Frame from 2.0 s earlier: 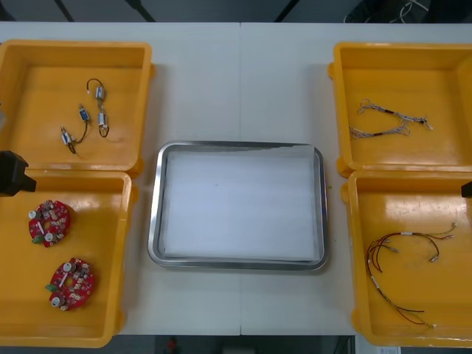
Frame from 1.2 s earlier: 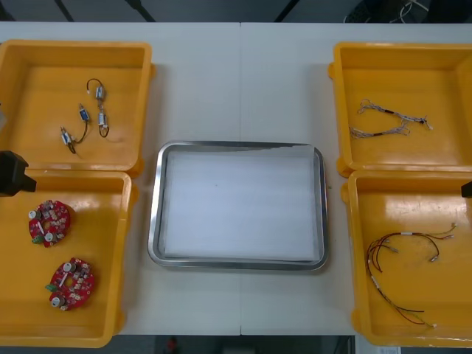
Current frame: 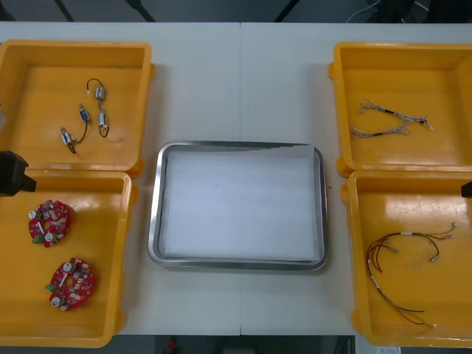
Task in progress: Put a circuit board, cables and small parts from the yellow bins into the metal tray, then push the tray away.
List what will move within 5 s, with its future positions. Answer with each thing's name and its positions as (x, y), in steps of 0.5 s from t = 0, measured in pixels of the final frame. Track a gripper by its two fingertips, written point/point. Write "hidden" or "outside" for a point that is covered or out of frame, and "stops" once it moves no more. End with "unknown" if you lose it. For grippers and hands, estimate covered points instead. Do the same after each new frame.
robot's left gripper: (34, 188)/(6, 189) (34, 188)/(6, 189) (34, 188)/(6, 189) (34, 188)/(6, 189) (34, 202)/(7, 204) (29, 219)/(6, 213) (38, 220)/(16, 215) (55, 225)/(34, 221) (58, 233)/(37, 230) (63, 235)/(43, 232) (61, 237)/(41, 234)
robot's right gripper: (462, 194)/outside (462, 194)/outside (462, 194)/outside (462, 194)/outside (451, 206)/outside (440, 219)/(460, 208) (428, 223)/(436, 201) (431, 228)/(432, 204) (421, 236)/(421, 213) (418, 239)/(419, 217) (410, 241)/(411, 219)

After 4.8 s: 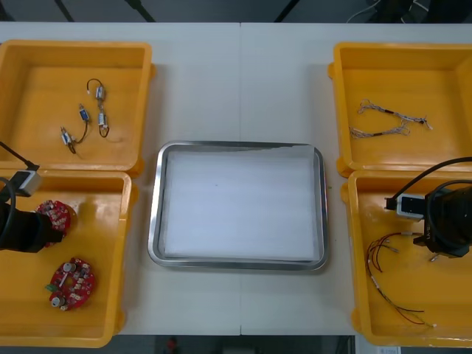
red round circuit board: (49, 223) (49, 223) (49, 223) (49, 223) (47, 224) (46, 224) (32, 212) (41, 201) (56, 190) (95, 186) (148, 197)
red, black and yellow cable: (412, 242) (412, 242) (412, 242) (412, 242) (412, 240) (411, 239) (418, 234) (431, 226) (444, 219) (449, 205) (445, 185)
robot's left gripper: (62, 237)/(42, 234) (61, 236)/(41, 234) (69, 237)/(49, 235) (66, 239)/(49, 237) (57, 239)/(51, 238) (56, 239)/(50, 238) (36, 229)/(30, 228) (27, 217)/(20, 215) (41, 208)/(32, 208) (111, 196)/(103, 199) (162, 205)/(154, 208)
robot's right gripper: (414, 241)/(415, 218) (408, 241)/(409, 219) (406, 241)/(407, 219) (405, 242)/(407, 220) (407, 236)/(407, 227) (407, 232)/(407, 232) (415, 227)/(415, 227) (435, 220)/(435, 219) (456, 219)/(457, 218) (461, 212)/(461, 212) (456, 186)/(457, 185)

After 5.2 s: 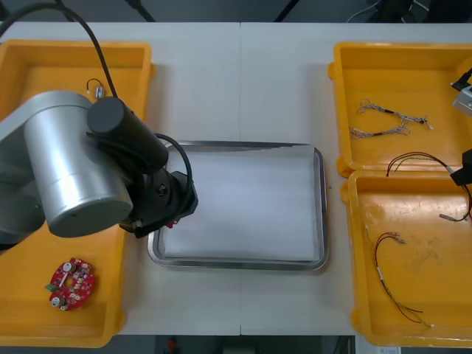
red round circuit board: (170, 204) hidden hidden hidden hidden hidden hidden (197, 223) stops
red, black and yellow cable: (442, 178) (434, 182) (430, 183) (430, 183) (430, 183) (412, 181) (394, 180) (361, 182) (314, 201) (287, 220) (275, 231)
robot's left gripper: (180, 212)/(172, 215) (199, 223)/(192, 226) (210, 229)/(203, 232) (216, 233)/(209, 236) (224, 223)/(202, 234) (220, 210)/(195, 219) (165, 163)/(138, 174) (91, 106)/(64, 123) (53, 89)/(26, 103) (35, 86)/(11, 99) (42, 94)/(21, 107)
robot's right gripper: (452, 181)/(453, 180) (442, 183)/(442, 183) (442, 183)/(442, 183) (442, 183)/(442, 183) (442, 183)/(442, 183) (442, 183)/(442, 182) (422, 181)/(422, 180) (371, 179)/(371, 178) (321, 195)/(321, 195) (289, 216)/(289, 215) (268, 227)/(268, 227)

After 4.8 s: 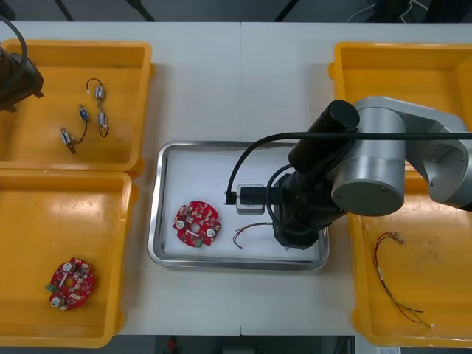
small metal solenoid: (67, 139) (67, 139) (67, 139) (67, 139) (66, 141) (63, 139) (58, 127) (55, 120) (61, 123) (66, 127) (70, 130)
small blue solenoid: (84, 117) (84, 117) (84, 117) (84, 117) (83, 119) (82, 121) (80, 111) (80, 108) (83, 109) (85, 110) (87, 111)
robot's left gripper: (40, 96)/(17, 109) (52, 105)/(32, 116) (70, 128)/(49, 135) (73, 132)/(53, 141) (79, 141)/(58, 149) (74, 142)/(66, 145) (69, 129)/(60, 133) (66, 122)/(57, 126) (69, 125)/(60, 129) (77, 127)/(69, 130) (81, 133)/(73, 136)
robot's right gripper: (275, 225)/(275, 224) (267, 232)/(267, 232) (267, 240)/(267, 225) (274, 241)/(274, 216) (298, 202)/(306, 178) (334, 165)/(353, 152) (362, 141)/(387, 138) (387, 126)/(413, 127) (398, 119)/(423, 123) (416, 101)/(438, 100) (411, 95)/(429, 86)

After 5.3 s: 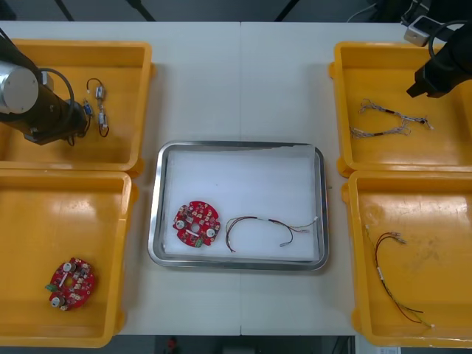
small metal solenoid: (69, 131) (69, 132) (69, 132) (69, 132) (70, 131) (67, 127) (58, 117) (65, 111) (90, 116) (127, 136) (168, 160)
grey twisted cable: (394, 114) (394, 114) (394, 114) (394, 114) (395, 113) (396, 112) (408, 101) (425, 95) (429, 91) (420, 87) (411, 94)
robot's left gripper: (84, 132)/(70, 137) (83, 125)/(67, 131) (81, 122)/(66, 128) (81, 127)/(67, 132) (77, 131)/(71, 133) (77, 127)/(71, 129) (69, 115)/(62, 118) (72, 109)/(64, 111) (98, 112)/(90, 116) (136, 137)/(128, 142) (174, 156)/(167, 161)
robot's right gripper: (407, 96)/(422, 82) (392, 111)/(401, 95) (394, 118)/(405, 104) (384, 121)/(395, 107) (385, 120)/(393, 109) (389, 115)/(389, 115) (403, 106)/(404, 106) (427, 99)/(427, 99) (427, 93)/(427, 93) (421, 86)/(421, 85) (410, 97)/(410, 97)

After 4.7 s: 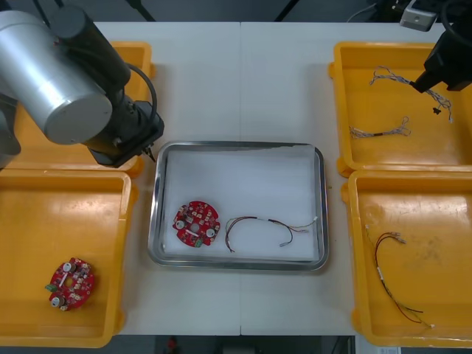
small metal solenoid: (145, 147) (184, 168) hidden hidden hidden hidden (204, 182) stops
grey twisted cable: (415, 87) (408, 98) (398, 114) (398, 116) (397, 118) (392, 119) (376, 124) (344, 138) (306, 162) (276, 169) (270, 175)
robot's left gripper: (148, 145)/(141, 150) (184, 164)/(177, 169) (204, 177)/(197, 181) (208, 180)/(199, 185) (212, 178)/(197, 187) (185, 154)/(166, 166) (114, 111)/(91, 118) (83, 96)/(62, 107) (71, 86)/(52, 98) (72, 91)/(54, 101) (82, 93)/(64, 102)
robot's right gripper: (415, 91)/(415, 91) (408, 102)/(408, 102) (400, 117)/(400, 117) (399, 122)/(400, 122) (400, 122)/(400, 122) (400, 122)/(400, 122) (381, 120)/(381, 119) (346, 141)/(346, 140) (307, 164)/(307, 164) (275, 170)/(275, 170) (267, 172)/(267, 170)

